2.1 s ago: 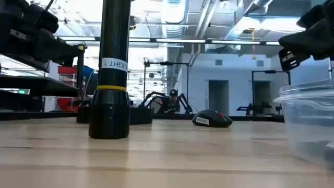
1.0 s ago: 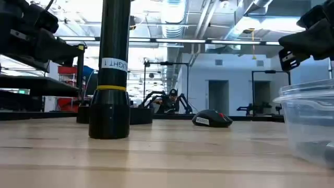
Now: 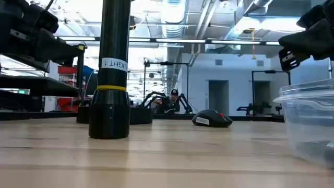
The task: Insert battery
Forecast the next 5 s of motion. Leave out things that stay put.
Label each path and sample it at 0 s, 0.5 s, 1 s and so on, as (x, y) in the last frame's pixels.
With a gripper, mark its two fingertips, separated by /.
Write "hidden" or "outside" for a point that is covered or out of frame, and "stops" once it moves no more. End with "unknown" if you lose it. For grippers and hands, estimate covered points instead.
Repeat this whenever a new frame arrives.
right gripper: (279, 40)/(280, 43) (279, 40)/(280, 43) (279, 40)/(280, 43) (278, 36)/(278, 39) (275, 26)/(273, 31) (272, 17)/(268, 22) (259, 5)/(253, 7) (243, 6)/(236, 30) (199, 31)/(196, 54) (149, 48)/(152, 72) (122, 44)/(130, 68)

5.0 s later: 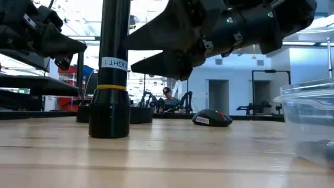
black flashlight: (114, 55) (114, 55) (114, 55) (114, 55) (114, 55) (128, 52) (153, 28) (164, 2) (163, 2) (163, 1) (165, 3)
left gripper: (87, 46)/(84, 49) (87, 46)/(84, 49) (87, 46)/(84, 49) (87, 46)/(84, 49) (87, 46)/(84, 49) (86, 35)/(84, 37) (86, 18)/(83, 20) outside outside outside outside
right gripper: (122, 44)/(130, 68) (171, 6)/(171, 33) (158, 35)/(159, 62) (140, 37)/(145, 62) (96, 37)/(111, 59) (105, 35)/(115, 46) (133, 15)/(143, 23) (150, 0)/(164, 0) (151, 0)/(167, 0) stops

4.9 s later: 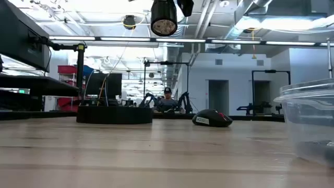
black flashlight: (163, 2) (169, 9) (175, 16) (181, 22) (184, 26) (185, 23) (186, 19) (188, 19) (193, 31) (200, 37) (197, 32)
black flashlight tail cap: hidden hidden hidden hidden hidden hidden hidden hidden (150, 1) (128, 15) (58, 72)
left gripper: outside outside outside outside outside outside outside outside (156, 1)/(152, 6) (133, 18)/(133, 23) (56, 80)/(66, 80)
right gripper: (151, 0)/(169, 0) (155, 5)/(169, 8) (158, 10)/(169, 17) (162, 17)/(170, 26) (165, 25)/(172, 33) (165, 20)/(170, 30) (166, 15)/(168, 26) (167, 15)/(168, 26) (174, 31)/(178, 37) (181, 37)/(186, 41) (175, 30)/(182, 37)

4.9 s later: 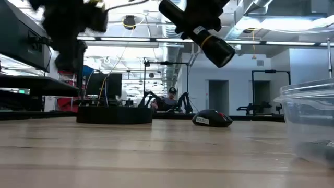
black flashlight: (198, 32) (195, 28) (192, 27) (192, 27) (187, 36) (169, 48) (152, 63) (144, 72) (150, 71) (154, 72) (156, 72)
black flashlight tail cap: (66, 63) (24, 111) (20, 119) (20, 120) (16, 120) stops
left gripper: (64, 70)/(73, 70) (24, 119)/(38, 119) (18, 126)/(34, 125) (16, 127)/(34, 125) (41, 56)/(55, 64) (58, 38)/(62, 40) stops
right gripper: (176, 31)/(183, 38) (172, 25)/(179, 34) (167, 22)/(175, 32) (167, 22)/(175, 32) (162, 28)/(171, 39) (150, 37)/(156, 46) (131, 52)/(140, 59) (120, 62)/(130, 68) (127, 58)/(135, 65) (147, 43)/(151, 51) (172, 24)/(173, 36)

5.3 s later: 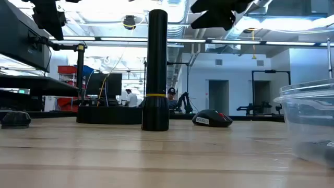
left gripper: (58, 39)/(63, 40) (67, 39)/(71, 39) (77, 36)/(81, 34) (76, 36)/(80, 34) (76, 36)/(80, 34) (81, 13)/(85, 12) outside outside outside outside outside
right gripper: (190, 9)/(191, 26) outside (324, 42)/(331, 40) outside outside outside outside outside outside outside outside

